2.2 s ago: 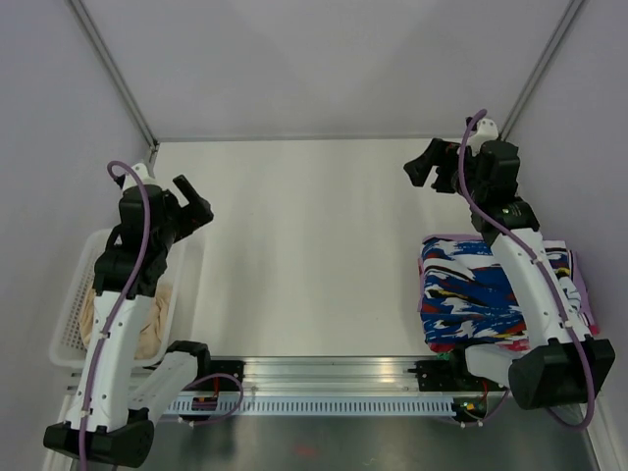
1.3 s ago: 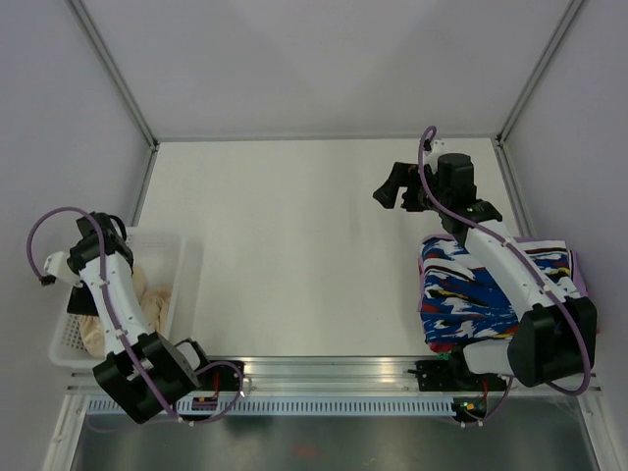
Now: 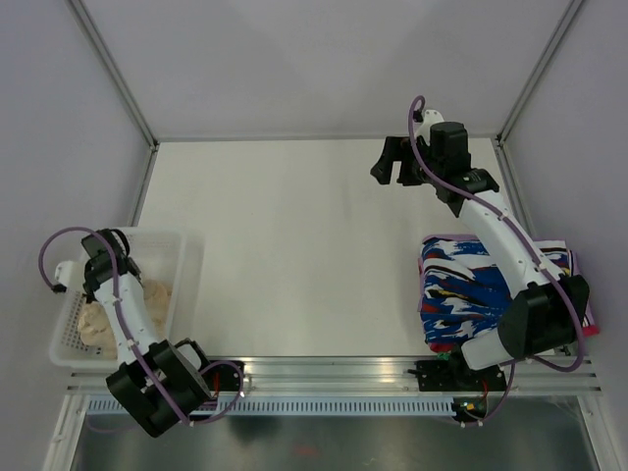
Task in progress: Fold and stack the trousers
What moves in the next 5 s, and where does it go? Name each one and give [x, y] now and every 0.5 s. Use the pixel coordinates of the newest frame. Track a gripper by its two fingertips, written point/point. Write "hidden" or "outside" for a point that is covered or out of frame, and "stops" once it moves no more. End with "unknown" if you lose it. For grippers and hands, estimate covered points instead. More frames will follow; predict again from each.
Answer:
beige trousers: [123, 316] [186, 281] [249, 247] [271, 247] [282, 256] [291, 263] [292, 255] [292, 247] [296, 236] [325, 210] [314, 214]
robot's left gripper: [122, 297]/[122, 297] [109, 125]/[109, 125] [358, 91]/[358, 91] [355, 194]/[355, 194] [336, 195]/[369, 195] [227, 274]/[257, 258] [226, 298]/[254, 281] [244, 277]/[244, 277] [275, 144]/[275, 144] [328, 177]/[328, 177] [243, 167]/[243, 167]
robot's right gripper: [372, 172]/[400, 171] [404, 134]/[435, 145] [476, 145]/[507, 166] [447, 164]/[476, 181] [428, 169]/[455, 182] [357, 218]/[385, 216] [349, 231]/[378, 225] [359, 235]/[371, 233] [401, 211]/[401, 211] [445, 173]/[445, 173] [433, 180]/[433, 180]

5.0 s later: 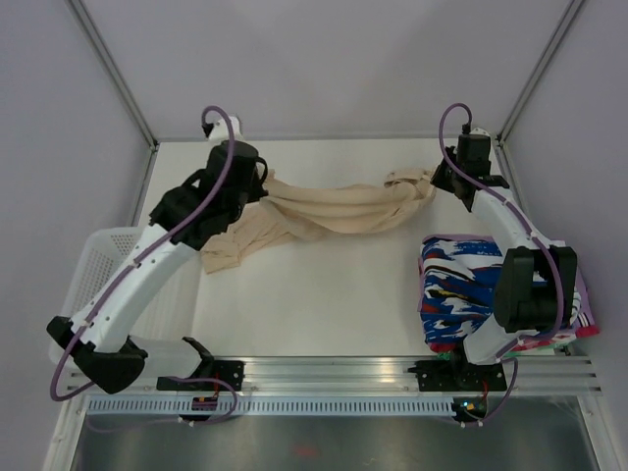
beige trousers: [314, 212] [311, 229] [310, 237] [310, 237] [314, 236] [318, 233] [323, 229] [323, 229] [324, 228] [336, 211] [339, 178]
robot's left gripper: [255, 180]/[255, 180] [245, 219]/[279, 218] [226, 207]/[259, 193] [246, 222]/[276, 212] [252, 221]/[282, 213] [221, 233]/[248, 217] [201, 241]/[223, 221] [195, 242]/[215, 224] [210, 234]/[211, 232] [216, 161]/[216, 161] [170, 90]/[170, 90]
robot's right gripper: [434, 178]/[434, 178] [428, 189]/[428, 189] [414, 173]/[441, 181] [383, 184]/[410, 181] [409, 196]/[409, 196] [460, 173]/[460, 173] [448, 186]/[448, 186] [443, 183]/[443, 183] [443, 183]/[443, 183] [453, 159]/[453, 159] [478, 95]/[478, 95]

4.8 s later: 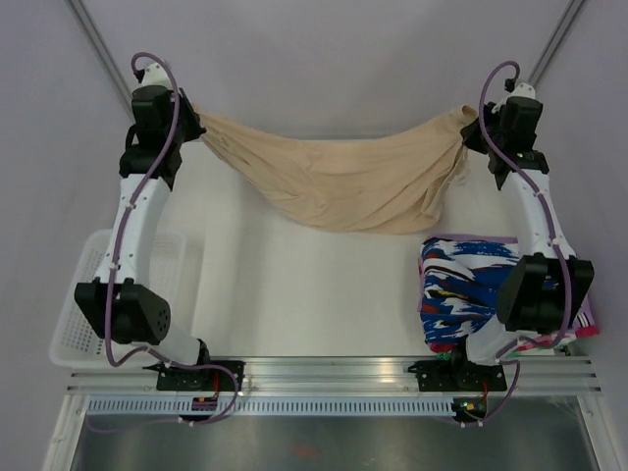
beige trousers: [348, 177] [326, 180] [321, 226] stops
robot's left gripper: [196, 116]/[196, 116] [156, 93]/[156, 93] [205, 175]/[205, 175] [211, 170]/[213, 170] [205, 165]/[216, 160] [204, 168]/[215, 164] [204, 172]/[217, 167] [221, 185]/[238, 179] [204, 198]/[204, 198] [186, 206]/[215, 192] [217, 202]/[239, 193]
robot's right gripper: [464, 131]/[464, 131] [479, 101]/[479, 101] [435, 185]/[435, 185] [429, 169]/[448, 176] [415, 150]/[440, 154] [418, 175]/[434, 177] [426, 175]/[426, 175] [432, 177]/[432, 177] [431, 177]/[431, 177] stops

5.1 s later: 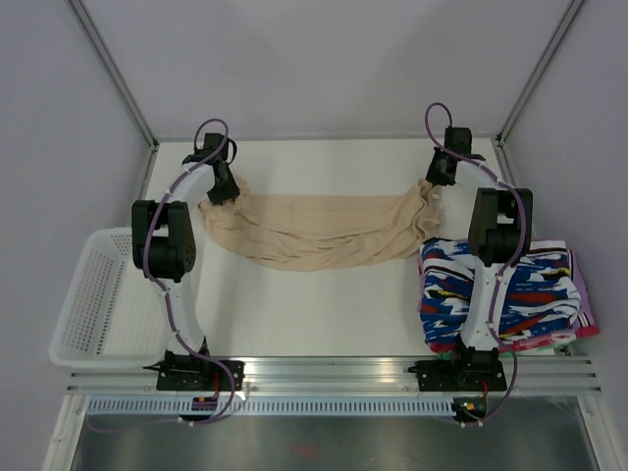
beige trousers: [321, 227] [321, 227] [318, 230] [318, 230] [318, 230] [318, 230] [319, 227] [321, 224] [323, 175] [330, 161] [342, 184]
robot's left gripper: [223, 203]/[232, 199] [208, 201]/[208, 201] [180, 225]/[214, 214] [225, 172]/[255, 167] [230, 193]/[255, 191] [230, 192]/[251, 191] [231, 189]/[236, 188] [215, 157]/[215, 157] [134, 69]/[134, 69] [88, 63]/[88, 63] [143, 104]/[143, 104]
robot's right gripper: [430, 181]/[430, 181] [428, 183]/[428, 183] [428, 180]/[428, 180] [429, 181]/[429, 181] [431, 181]/[431, 181] [431, 182]/[431, 182] [430, 184]/[430, 184] [437, 157]/[437, 157] [483, 66]/[483, 66] [538, 42]/[538, 42] [481, 131]/[481, 131]

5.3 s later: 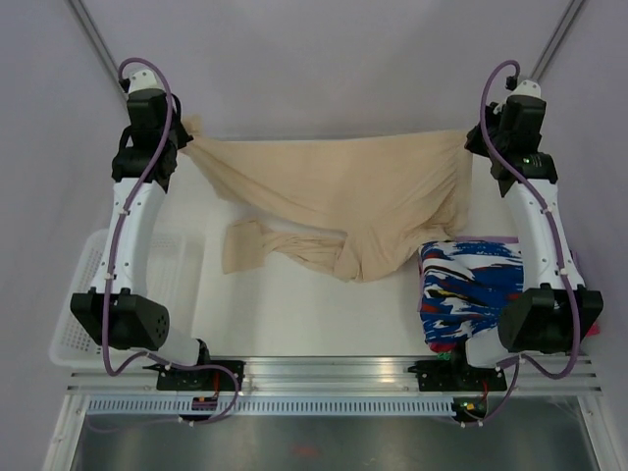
beige trousers: [348, 196] [342, 141] [326, 179] [326, 204] [333, 214] [336, 217] [336, 217] [334, 217] [334, 215] [335, 212] [339, 212]
robot's left gripper: [174, 129]/[174, 129] [181, 27]/[181, 27] [171, 41]/[171, 41] [230, 175]/[230, 175] [189, 186]/[225, 179] [247, 133]/[276, 126] [298, 149]/[324, 147] [321, 166]/[345, 166] [330, 170]/[332, 170] [271, 127]/[271, 127] [288, 153]/[299, 154]
robot's right gripper: [469, 134]/[469, 134] [461, 51]/[461, 51] [476, 76]/[476, 76] [439, 188]/[439, 188] [427, 212]/[453, 225] [433, 188]/[455, 204] [424, 192]/[440, 203] [425, 205]/[437, 213] [430, 201]/[430, 201] [438, 152]/[438, 152] [457, 175]/[457, 175]

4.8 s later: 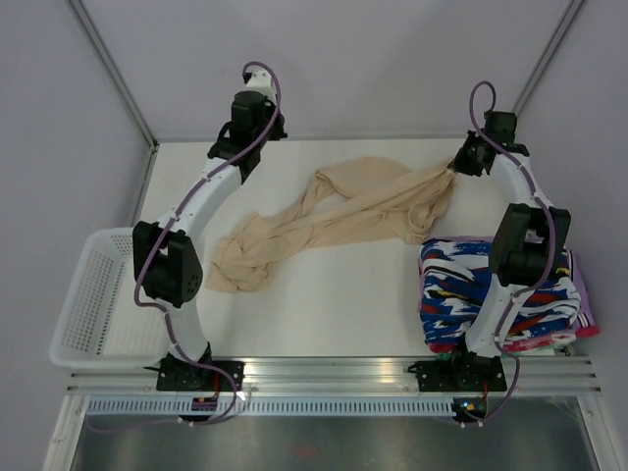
beige trousers: [337, 213] [341, 212] [342, 211] [335, 207] [322, 206] [320, 214] [320, 214] [322, 210] [327, 202] [332, 197] [332, 198]
robot's left gripper: [280, 119]/[281, 119] [293, 184]/[314, 186] [308, 199]/[317, 202] [259, 159]/[259, 159] [251, 155]/[274, 166] [287, 129]/[317, 140] [294, 167]/[323, 172] [253, 192]/[280, 184] [237, 196]/[262, 184] [242, 177]/[242, 177] [205, 191]/[227, 179]
robot's right gripper: [451, 167]/[451, 167] [464, 162]/[464, 162] [464, 164]/[464, 164] [467, 165]/[467, 165] [443, 174]/[465, 187] [448, 161]/[468, 173] [421, 179]/[435, 188] [424, 173]/[424, 173] [437, 125]/[437, 125] [453, 125]/[453, 125] [446, 143]/[446, 143]

